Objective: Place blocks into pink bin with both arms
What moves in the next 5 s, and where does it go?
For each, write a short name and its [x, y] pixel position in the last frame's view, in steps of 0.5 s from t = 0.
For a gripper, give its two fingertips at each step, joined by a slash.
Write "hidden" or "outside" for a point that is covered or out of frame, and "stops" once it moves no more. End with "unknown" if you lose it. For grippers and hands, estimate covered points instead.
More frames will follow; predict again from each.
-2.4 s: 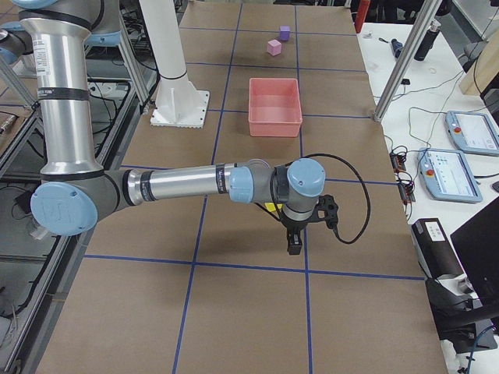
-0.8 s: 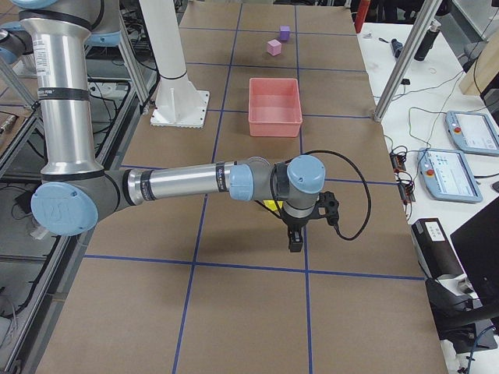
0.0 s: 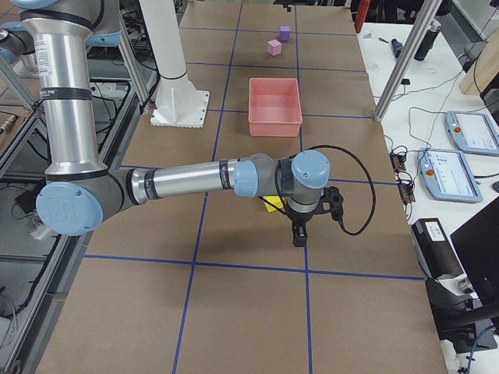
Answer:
pink foam block: [274, 48] [274, 48] [274, 48] [274, 48] [274, 48] [274, 48] [274, 47] [274, 46] [281, 45] [286, 46] [284, 50]
robot's left gripper: [284, 7]/[288, 11] [278, 23]/[283, 28] [270, 33]/[276, 39] [272, 36]/[277, 43] [272, 38]/[278, 45] [272, 43]/[277, 49] [272, 46]/[277, 52] [272, 44]/[276, 48] [279, 43]/[283, 47] [285, 42]/[291, 47] [282, 48]/[289, 52]
robot's right gripper: [293, 215]/[297, 242] [292, 212]/[295, 239] [292, 212]/[295, 239] [292, 212]/[295, 239] [292, 213]/[294, 240] [292, 213]/[294, 240] [291, 212]/[294, 239] [295, 206]/[297, 233] [298, 205]/[300, 232] [298, 181]/[298, 205] [292, 170]/[292, 190]

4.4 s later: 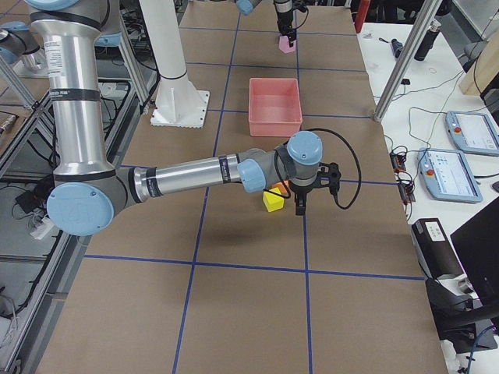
pink foam block: [287, 44] [284, 49] [282, 52] [280, 54] [280, 55] [280, 55] [280, 55] [279, 56] [275, 65] [272, 74] [269, 92]
robot's left gripper: [285, 43]/[290, 47] [284, 46]/[290, 50] [279, 53]/[285, 56] [277, 54]/[284, 58] [277, 54]/[284, 58] [277, 54]/[284, 58] [277, 54]/[284, 58] [277, 54]/[284, 58] [275, 60]/[281, 63] [269, 75]/[276, 79] [267, 77]/[276, 83]
robot's right gripper: [300, 186]/[300, 211] [292, 171]/[293, 193] [291, 168]/[292, 187] [289, 171]/[291, 189] [289, 174]/[291, 192] [290, 172]/[292, 189] [289, 171]/[291, 189] [285, 173]/[287, 191] [281, 173]/[282, 190] stops

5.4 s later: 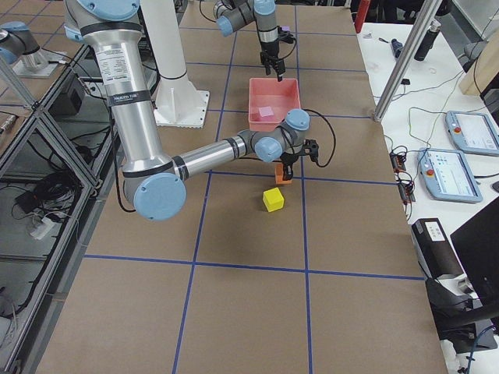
orange foam block: [283, 174] [289, 148] [294, 122] [294, 104] [288, 93] [283, 85] [281, 87] [281, 89] [282, 92] stops
robot's left gripper: [268, 76]/[278, 82] [279, 66]/[286, 73] [293, 43]/[296, 52] [296, 18]/[296, 27] [293, 2]/[290, 10] [288, 3]/[287, 11] [284, 11]/[285, 17] [284, 13]/[286, 20] [285, 16]/[287, 23] [284, 22]/[286, 29] [283, 26]/[284, 32]
robot's right gripper: [283, 169]/[284, 180] [294, 150]/[295, 162] [301, 117]/[301, 129] [293, 93]/[293, 103] [288, 81]/[288, 90] [284, 81]/[284, 90] [282, 82]/[282, 91] [281, 84]/[281, 93] [281, 80]/[280, 94] stops

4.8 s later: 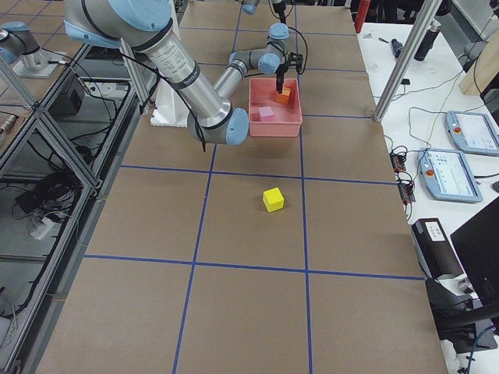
purple foam block: hidden hidden hidden [285, 34] [286, 31] [294, 29] [301, 28] [300, 37] [297, 50] [290, 65] [281, 80]
robot's left gripper: [283, 24]/[285, 31] [282, 28]/[284, 35] [281, 32]/[282, 38] [282, 34]/[282, 39] [283, 32]/[283, 36] [290, 22]/[292, 26] [298, 25]/[301, 28] [295, 43]/[299, 47] [292, 50]/[296, 54] [287, 61]/[292, 65] [272, 83]/[277, 87]
robot's right gripper: [282, 80]/[280, 93] [284, 78]/[282, 92] [292, 81]/[290, 96] [299, 94]/[297, 111] [297, 133]/[301, 151] [285, 171]/[293, 189] [278, 190]/[286, 208] [272, 187]/[281, 204] [270, 186]/[279, 204] [269, 188]/[278, 205] [269, 190]/[277, 208]

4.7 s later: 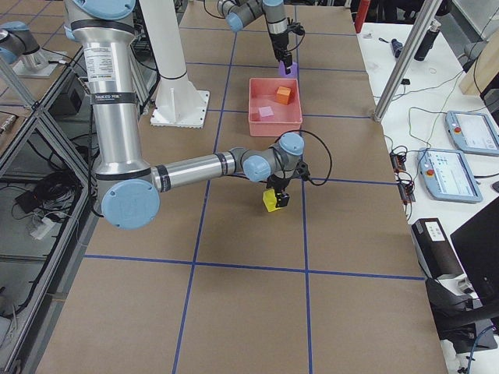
purple foam block: [288, 70] [278, 85] [272, 100] [275, 116] hidden hidden [276, 122] stops
yellow foam block: [273, 199] [273, 199] [277, 196] [287, 185] [299, 160] [304, 126] [297, 102] [284, 94] [271, 86] [269, 90] [270, 97]
robot's left gripper: [284, 67]/[289, 71] [268, 89]/[273, 94] [266, 95]/[271, 101] [269, 90]/[277, 97] [286, 66]/[291, 75] [296, 36]/[296, 46] [298, 24]/[295, 34] [298, 17]/[294, 26] [296, 17]/[292, 26] [293, 17]/[290, 26] [290, 17]/[287, 26]
robot's right gripper: [269, 188]/[277, 206] [269, 191]/[277, 208] [272, 192]/[277, 203] [282, 183]/[287, 195] [297, 156]/[300, 169] [306, 119]/[308, 131] [296, 89]/[296, 100] [280, 79]/[279, 88] [269, 78]/[268, 87] [269, 76]/[268, 88] [274, 78]/[273, 91]

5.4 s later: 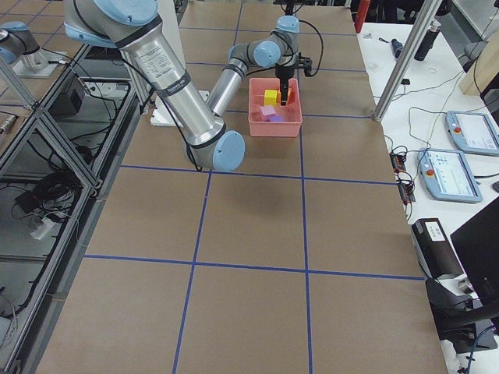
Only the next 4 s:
robot's left gripper: [289, 16]/[286, 25] outside/[289, 6] outside outside stops
robot's right gripper: [282, 92]/[283, 105] [301, 134]/[308, 151] [301, 191]/[309, 214] [295, 223]/[302, 248] [287, 237]/[292, 264] [287, 239]/[292, 266] [286, 239]/[291, 268] [283, 237]/[287, 265] [283, 234]/[287, 263]

